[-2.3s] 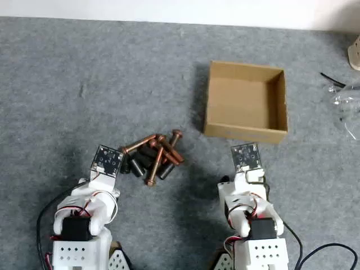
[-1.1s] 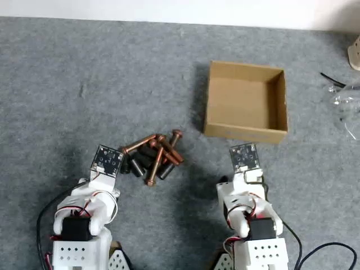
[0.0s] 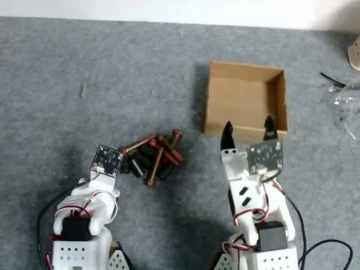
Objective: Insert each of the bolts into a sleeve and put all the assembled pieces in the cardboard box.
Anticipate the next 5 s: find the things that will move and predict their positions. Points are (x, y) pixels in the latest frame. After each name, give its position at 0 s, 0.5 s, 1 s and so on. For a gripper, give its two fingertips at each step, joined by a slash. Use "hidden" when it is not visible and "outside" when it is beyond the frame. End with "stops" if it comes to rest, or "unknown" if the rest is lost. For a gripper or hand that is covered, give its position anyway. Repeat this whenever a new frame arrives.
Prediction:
left gripper: (101, 183)/(105, 183) (82, 152)/(86, 152) (68, 129)/(74, 129) (76, 136)/(90, 135) (84, 143)/(106, 142) (85, 145)/(109, 145) (85, 147)/(109, 147) (85, 147)/(108, 148) stops
right gripper: (229, 121)/(269, 116) (235, 133)/(274, 131) (239, 143)/(276, 143) (231, 148)/(267, 146) (223, 154)/(258, 150) (209, 162)/(241, 155) (194, 170)/(223, 160) (176, 172)/(202, 161) (154, 165)/(181, 162) (154, 169)/(179, 168) (157, 169)/(175, 171)

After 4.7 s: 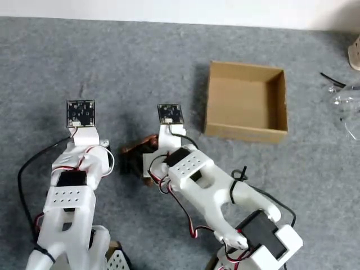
black sleeve: hidden hidden hidden hidden hidden hidden hidden (198, 150) (203, 144) stops
copper bolt: (155, 167) hidden (181, 163) (182, 163) (182, 163) (185, 164) (190, 167) (195, 169) (205, 175) stops
copper bolt: (170, 148) (170, 148) (175, 144) (175, 142) (174, 139) (175, 138) stops
copper bolt: (164, 153) (164, 153) (168, 148) (169, 147) (169, 147) (170, 146) (171, 145) stops
left gripper: (84, 146)/(107, 147) (82, 147)/(105, 146) (82, 147)/(105, 146) (82, 147)/(105, 146) (82, 147)/(105, 146) (82, 147)/(105, 146) (82, 147)/(105, 146) (82, 147)/(105, 146) (82, 147)/(105, 146) (88, 143)/(110, 144) (102, 144)/(123, 148)
right gripper: (154, 170)/(178, 170) (159, 168)/(173, 172) (175, 162)/(188, 163) (175, 161)/(187, 160) (174, 160)/(186, 157) (178, 158)/(190, 154) (185, 155)/(197, 151) (192, 152)/(205, 148) (197, 147)/(210, 144) (197, 144)/(211, 142) (197, 144)/(211, 142)

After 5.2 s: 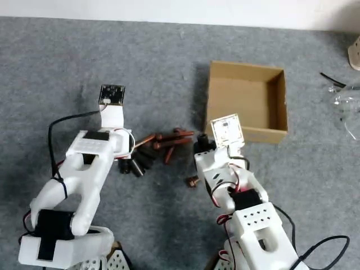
left gripper: (108, 145)/(128, 150) (106, 143)/(126, 141) (107, 139)/(128, 142) (120, 141)/(136, 153) (123, 142)/(143, 158) (124, 141)/(142, 158) (125, 141)/(139, 156) (121, 143)/(132, 159) (122, 142)/(134, 158) (123, 142)/(135, 158) (126, 142)/(137, 157)

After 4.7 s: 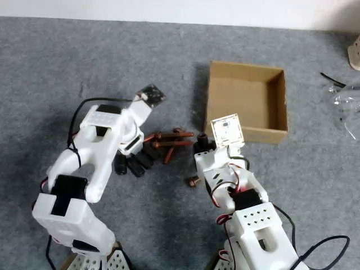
copper bolt: (137, 142) (137, 143) (137, 143) (137, 143) hidden hidden (105, 135) (90, 153) (79, 159) (60, 149) (45, 140)
left gripper: (124, 142)/(136, 157) (128, 142)/(137, 156) (128, 142)/(137, 155) (128, 142)/(137, 155) (130, 143)/(137, 153) (125, 140)/(130, 148) (96, 134)/(100, 144) (80, 152)/(84, 162) (68, 158)/(72, 169) (49, 148)/(54, 158) (33, 139)/(40, 148)

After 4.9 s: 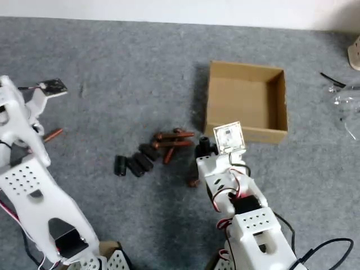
copper bolt: (45, 140) (46, 142) (46, 144) (47, 145) (47, 145) (47, 145) (47, 145) (46, 144) (45, 144) (46, 146) (34, 121)
left gripper: (34, 141)/(39, 150) (30, 133)/(43, 142) (27, 126)/(46, 134) (19, 122)/(44, 123) (22, 128)/(46, 126) (37, 138)/(63, 136) (39, 142)/(63, 136) (37, 146)/(55, 137) (35, 151)/(46, 140) (35, 153)/(44, 142) (24, 124)/(32, 117)

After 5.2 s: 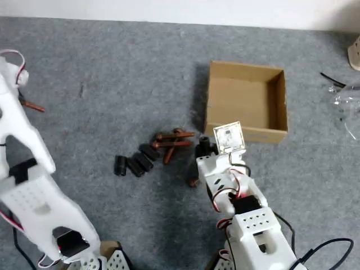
black sleeve: (205, 146) (205, 146) (205, 146) (205, 146) (205, 146) (202, 148) (189, 153) (193, 145) (180, 150) (176, 152) (175, 154)
copper bolt: (25, 103) (11, 92) (21, 110) (46, 148) (55, 164) (73, 155) (124, 124) (127, 138) (130, 134) (142, 121) (154, 129)
left gripper: (17, 105)/(24, 100) (5, 94)/(10, 88) (14, 112)/(19, 105) (37, 149)/(43, 141) (48, 163)/(55, 157) (67, 154)/(76, 148) (118, 122)/(128, 117) (123, 137)/(131, 133) (124, 133)/(133, 128) (133, 119)/(144, 113) (145, 125)/(156, 120)
right gripper: (199, 147)/(213, 145) (199, 147)/(213, 145) (199, 147)/(213, 145) (199, 147)/(213, 145) (198, 147)/(213, 145) (195, 149)/(209, 146) (183, 154)/(196, 149) (186, 146)/(200, 141) (173, 151)/(187, 144) (168, 152)/(183, 147) (167, 154)/(182, 148)

